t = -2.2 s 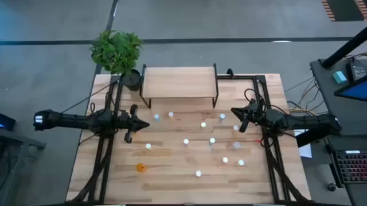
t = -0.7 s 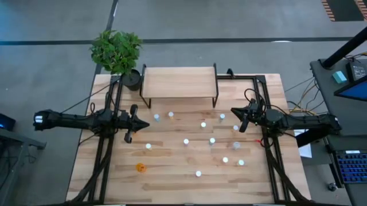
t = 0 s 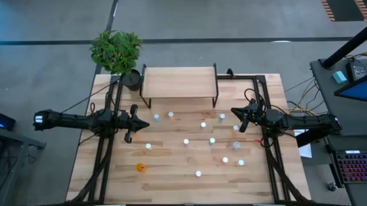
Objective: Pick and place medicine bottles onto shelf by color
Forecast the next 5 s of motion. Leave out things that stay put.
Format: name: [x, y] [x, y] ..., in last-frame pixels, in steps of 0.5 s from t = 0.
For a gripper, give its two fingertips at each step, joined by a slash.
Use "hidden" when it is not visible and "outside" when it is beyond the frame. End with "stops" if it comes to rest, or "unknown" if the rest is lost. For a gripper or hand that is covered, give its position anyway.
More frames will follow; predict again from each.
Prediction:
robot's left gripper: [151, 126]/[151, 126] [151, 126]/[151, 126] [151, 123]/[151, 123] [140, 114]/[140, 114] [134, 99]/[134, 99] [159, 99]/[159, 99] [180, 120]/[180, 120] [187, 129]/[186, 132] [188, 132]/[186, 142] [188, 136]/[187, 145] [188, 137]/[187, 145]
robot's right gripper: [229, 111]/[230, 111] [229, 111]/[230, 111] [229, 111]/[230, 111] [229, 110]/[229, 110] [232, 104]/[232, 104] [236, 97]/[237, 97] [241, 92]/[241, 92] [242, 91]/[242, 90] [238, 94]/[238, 93] stops

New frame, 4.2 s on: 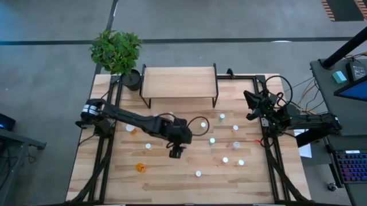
robot's left gripper: [187, 136]/[186, 146] [189, 136]/[188, 145] [187, 138]/[187, 146] [187, 139]/[187, 144] [187, 139]/[187, 143] [185, 117]/[185, 121] [166, 71]/[168, 75] [158, 69]/[160, 72] stops

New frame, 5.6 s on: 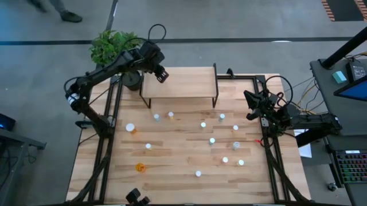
robot's left gripper: [160, 66]/[164, 70] [177, 94]/[178, 101] [167, 135]/[165, 142] [157, 129]/[155, 136] stops
robot's right gripper: [238, 94]/[238, 94] [240, 92]/[241, 92] [238, 99]/[238, 99] [219, 105]/[219, 104] [207, 121]/[207, 121] [203, 125]/[203, 125] [203, 129]/[204, 121] [202, 130]/[202, 121] [202, 129]/[202, 123] [202, 127]/[202, 124] [196, 122]/[196, 118]

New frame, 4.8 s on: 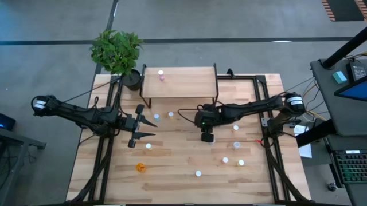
robot's left gripper: [157, 127]/[156, 134] [158, 127]/[157, 134] [159, 127]/[157, 134] [159, 127]/[158, 134] [159, 127]/[158, 134] [159, 127]/[158, 134] [162, 129]/[161, 135] [164, 131]/[163, 137] [169, 132]/[168, 138] stops
robot's right gripper: [200, 127]/[200, 123] [192, 95]/[194, 91] [202, 73]/[204, 70] [201, 69]/[204, 67] [202, 70]/[205, 67] [202, 68]/[207, 64] [197, 80]/[201, 74] [190, 125]/[190, 118] [206, 152]/[204, 145] [213, 143]/[214, 136] [212, 145]/[213, 137]

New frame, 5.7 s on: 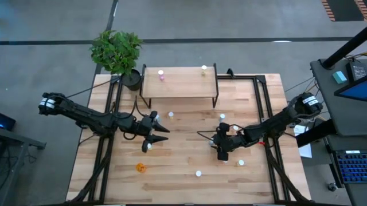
blue bottle with white cap: [212, 141] [212, 142] [212, 142] [201, 120] [191, 99] [188, 87] [187, 77] [186, 71] stops
robot's right gripper: [211, 146]/[211, 138] [210, 144]/[211, 139] [210, 144]/[210, 140] [197, 134]/[197, 130] [188, 100]/[189, 96] [185, 75]/[187, 72] [184, 71]/[186, 68] [186, 71]/[188, 69] [185, 71]/[188, 68] [185, 71]/[189, 66] [187, 85]/[190, 79]

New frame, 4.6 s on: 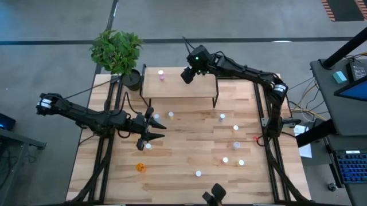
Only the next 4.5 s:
yellow bottle with white cap: [149, 147] [149, 147] [149, 147] hidden hidden hidden hidden hidden hidden [165, 151]
robot's left gripper: [166, 129]/[165, 135] [166, 133]/[165, 139] [165, 145]/[164, 151] [152, 149]/[152, 155] [148, 144]/[148, 150] [149, 140]/[149, 149] [149, 142]/[149, 152] [149, 144]/[149, 150] [149, 145]/[149, 149] [165, 146]/[165, 151]
robot's right gripper: [185, 69]/[189, 65] [187, 95]/[190, 88] [197, 130]/[197, 122] [200, 133]/[200, 126] [201, 133]/[201, 126] [201, 133]/[201, 126] [201, 133]/[201, 126] [201, 133]/[201, 126] [201, 133]/[201, 126] [208, 130]/[207, 123]

